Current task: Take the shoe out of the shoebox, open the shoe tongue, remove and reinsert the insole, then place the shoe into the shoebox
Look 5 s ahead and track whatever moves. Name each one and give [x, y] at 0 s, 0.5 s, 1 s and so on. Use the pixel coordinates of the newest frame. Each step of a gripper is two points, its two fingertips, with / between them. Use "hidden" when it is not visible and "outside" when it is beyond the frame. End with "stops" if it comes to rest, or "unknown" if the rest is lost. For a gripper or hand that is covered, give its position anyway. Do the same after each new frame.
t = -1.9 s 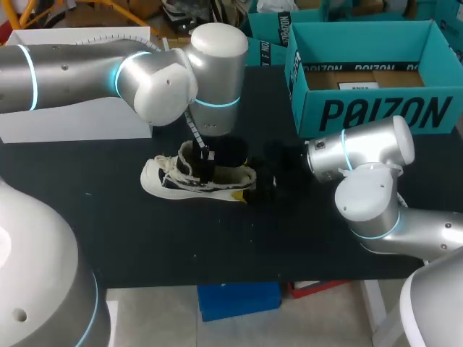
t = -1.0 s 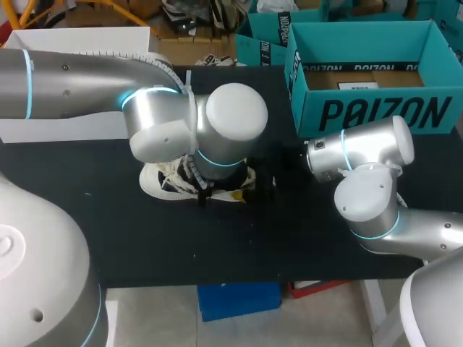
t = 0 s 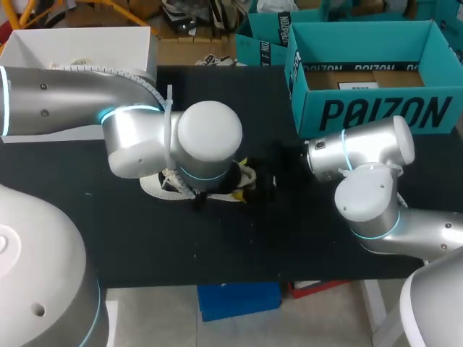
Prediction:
robot's left gripper: [198, 192]/[198, 193] [199, 194]/[199, 195] [201, 191]/[201, 192] [200, 186]/[200, 186] [201, 185]/[201, 185] [201, 180]/[201, 180] [201, 177]/[201, 177] [218, 167]/[213, 182] [237, 170]/[232, 183] [239, 176]/[234, 189] [240, 177]/[239, 181]

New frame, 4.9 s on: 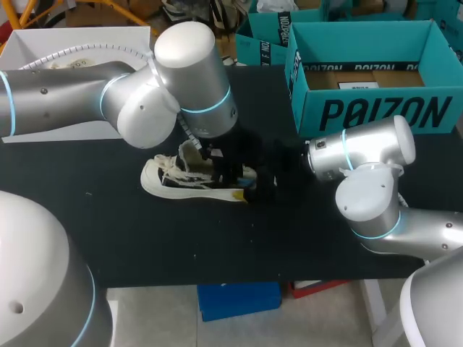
blue and white insole: [206, 176] [210, 176] [218, 167] [230, 153] [238, 140] [238, 139] [238, 128] [245, 112] [237, 96] stops
robot's left gripper: [241, 176]/[238, 183] [241, 177]/[240, 178] [242, 167]/[241, 168] [251, 143]/[251, 145] [241, 127]/[240, 128] [242, 124]/[241, 125] [227, 99]/[226, 100] [231, 74]/[230, 74] [224, 55]/[223, 56] [220, 53]/[220, 54] [220, 54]/[219, 54]

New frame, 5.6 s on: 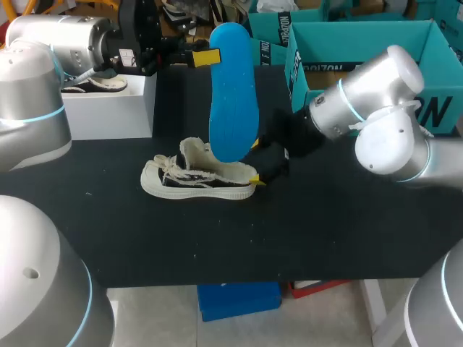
robot's right gripper: [250, 181]/[251, 154] [245, 175]/[246, 148] [233, 176]/[233, 150] [229, 178]/[230, 152] [228, 178]/[229, 151] [231, 179]/[233, 152] [241, 184]/[245, 155] [249, 186]/[251, 156] stops

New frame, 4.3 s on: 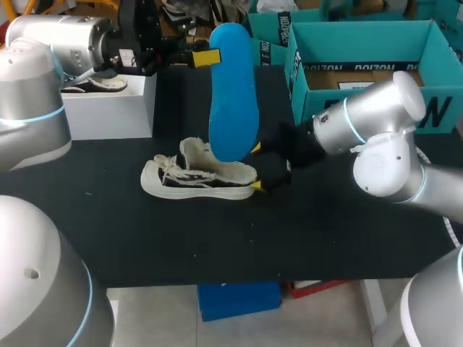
robot's right gripper: [251, 186]/[252, 158] [251, 188]/[252, 160] [253, 177]/[254, 151] [249, 167]/[249, 142] [244, 167]/[244, 141] [237, 166]/[236, 140] [222, 168]/[223, 142] [210, 171]/[211, 147] [208, 174]/[208, 159] [208, 166]/[208, 166] [211, 164]/[211, 163]

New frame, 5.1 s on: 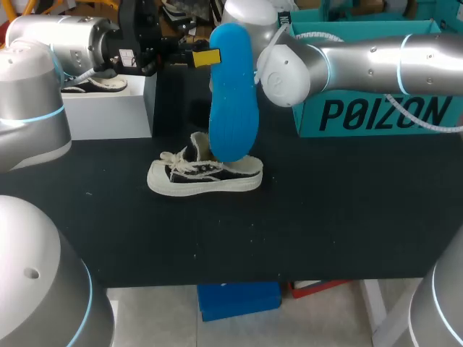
black and white canvas sneaker: [205, 170] [211, 147] [219, 142] [225, 147] [228, 153] [231, 156] [234, 155] [235, 158] stops
blue and white insole: [234, 94] [234, 94] [234, 94] [228, 101] [227, 102] [230, 99] stops
robot's right gripper: [213, 161]/[213, 160] [225, 139]/[225, 138] [235, 137]/[236, 137] [242, 147]/[242, 147] [246, 156]/[246, 156] [248, 159]/[248, 159] [250, 159]/[252, 159] [239, 158]/[266, 159] [245, 146]/[278, 151] [253, 145]/[285, 151] [254, 139]/[284, 149]

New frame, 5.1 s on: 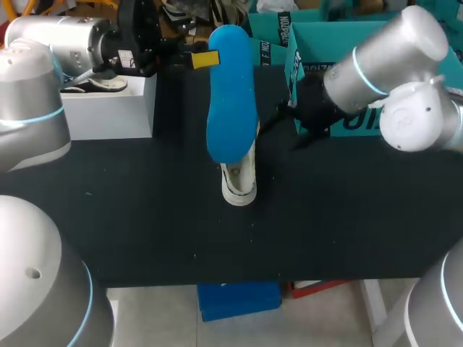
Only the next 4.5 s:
blue and white insole: [231, 96] [231, 96] [231, 96] [231, 96] [233, 98] [234, 101] [234, 104] [229, 114] [218, 149] [215, 165]
robot's left gripper: [220, 54]/[219, 55] [220, 54]/[219, 55] [220, 54]/[219, 55] [220, 54]/[219, 55] [223, 63]/[222, 64] [224, 92]/[223, 94] [224, 96]/[224, 98] [218, 118]/[217, 120] [206, 174]/[206, 175] [209, 195]/[208, 196]
robot's right gripper: [258, 134]/[286, 147] [276, 119]/[293, 137] [289, 111]/[298, 132] [288, 107]/[298, 127] stops

